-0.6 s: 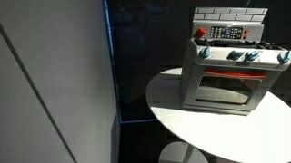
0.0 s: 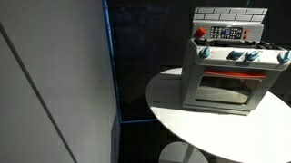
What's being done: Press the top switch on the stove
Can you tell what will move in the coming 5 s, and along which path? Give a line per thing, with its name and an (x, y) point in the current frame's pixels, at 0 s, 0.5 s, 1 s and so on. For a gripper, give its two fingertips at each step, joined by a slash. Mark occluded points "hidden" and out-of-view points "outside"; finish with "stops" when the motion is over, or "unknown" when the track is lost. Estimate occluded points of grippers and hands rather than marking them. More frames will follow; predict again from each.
black robot gripper: outside outside outside outside outside (285, 14)/(289, 14) (284, 15)/(289, 15) (278, 17)/(289, 17) (269, 21)/(289, 21) (262, 23)/(287, 24) (256, 25)/(282, 26)

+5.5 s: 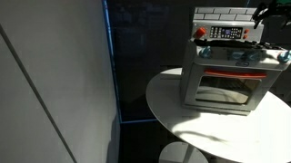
black robot gripper: (254, 29)/(280, 30) (252, 30)/(277, 32) (249, 31)/(273, 32) (247, 31)/(271, 33) (246, 32)/(270, 33) (245, 32)/(269, 34) (245, 32)/(269, 34) (245, 32)/(268, 34) (245, 31)/(268, 33) (248, 28)/(271, 30) (255, 24)/(280, 25)

